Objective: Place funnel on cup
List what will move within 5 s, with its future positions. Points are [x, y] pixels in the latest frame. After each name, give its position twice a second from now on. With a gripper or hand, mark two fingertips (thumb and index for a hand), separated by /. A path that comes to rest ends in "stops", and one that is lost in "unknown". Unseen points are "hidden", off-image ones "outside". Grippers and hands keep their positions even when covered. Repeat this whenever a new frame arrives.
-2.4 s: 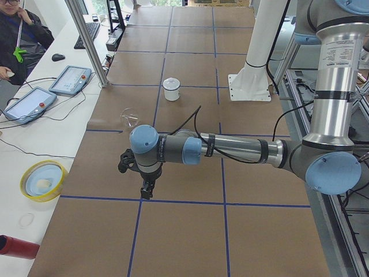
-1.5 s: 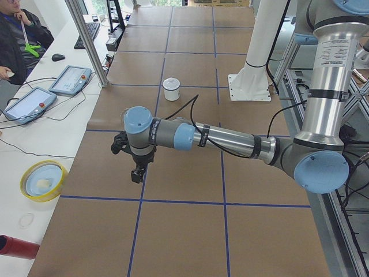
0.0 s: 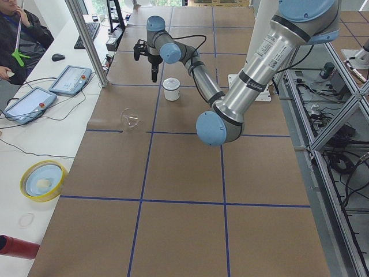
white round lid: [171, 83] [171, 83] [171, 83] [171, 83] [171, 83] [171, 83] [171, 83] [171, 83] [170, 82] [173, 82] [182, 84]
reacher stick with green handle: [20, 37] [20, 37] [20, 37] [20, 37] [20, 37] [20, 37] [20, 37] [36, 36] [54, 35] [66, 35] [66, 35]
black robot gripper: [154, 83]/[155, 81] [159, 82]/[160, 81] [164, 82]/[165, 80] [169, 82]/[170, 80] [170, 83]/[171, 81] [171, 84]/[171, 82] [171, 84]/[171, 82] [171, 83]/[171, 81] [170, 82]/[170, 80] [173, 82]/[173, 80] [182, 84]/[182, 82]
human hand on the left: [12, 71]/[10, 78] [12, 71]/[10, 78] [12, 71]/[10, 78] [12, 71]/[10, 78] [12, 71]/[10, 78] [12, 71]/[10, 78] [12, 66]/[11, 73] [28, 58]/[28, 64] [47, 49]/[48, 53] [59, 44]/[61, 46] outside
human hand on the right: [20, 11]/[16, 12] [19, 11]/[16, 11] [19, 11]/[15, 11] [18, 11]/[14, 11] [18, 11]/[14, 11] [18, 11]/[14, 11] [19, 10]/[15, 9] [36, 15]/[35, 13] [56, 20]/[58, 18] [66, 25]/[70, 23] [58, 27]/[62, 27]

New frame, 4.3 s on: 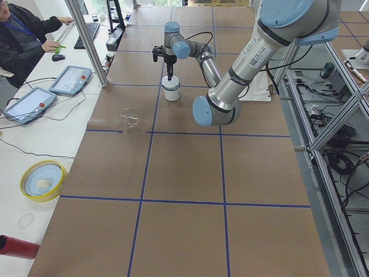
white round lid: [170, 81] [179, 84] [188, 86] [195, 91] [198, 100] stops
black robot gripper: [170, 81]/[170, 79] [179, 83]/[179, 81] [188, 85]/[188, 83] [194, 91]/[195, 88] [198, 99]/[198, 97] [198, 101]/[199, 99] [196, 102]/[197, 99] [176, 97]/[178, 95] [156, 92]/[160, 92] [141, 101]/[146, 101] [134, 111]/[138, 111]
human hand on the right: [69, 24]/[73, 21] [61, 26]/[65, 26] [53, 29]/[57, 30] [48, 30]/[52, 32] outside outside outside outside outside [11, 32]/[14, 36] [11, 32]/[14, 36]

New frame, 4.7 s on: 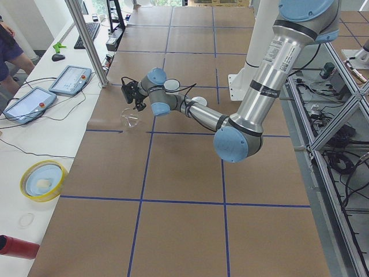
clear funnel: [130, 118] [130, 118] [130, 118] [128, 119] [126, 118] [134, 100] [142, 81] [149, 62] [161, 70] [171, 78] [171, 80]
black robot gripper: [135, 110]/[140, 110] [132, 112]/[136, 113] [129, 114]/[132, 115] [127, 115]/[130, 116] [128, 113]/[130, 114] [133, 94]/[135, 94] [138, 75]/[140, 75] [143, 56]/[145, 56] [155, 65]/[156, 65] [165, 74]/[167, 73] [166, 76]/[167, 75]

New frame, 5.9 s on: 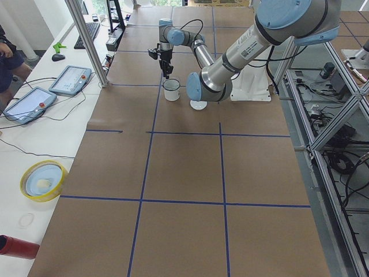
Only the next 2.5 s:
black robot gripper: [166, 78]/[168, 78] [151, 97]/[152, 96] [137, 116]/[136, 113] [133, 142]/[132, 138] [140, 176]/[140, 172] [147, 210]/[149, 206]

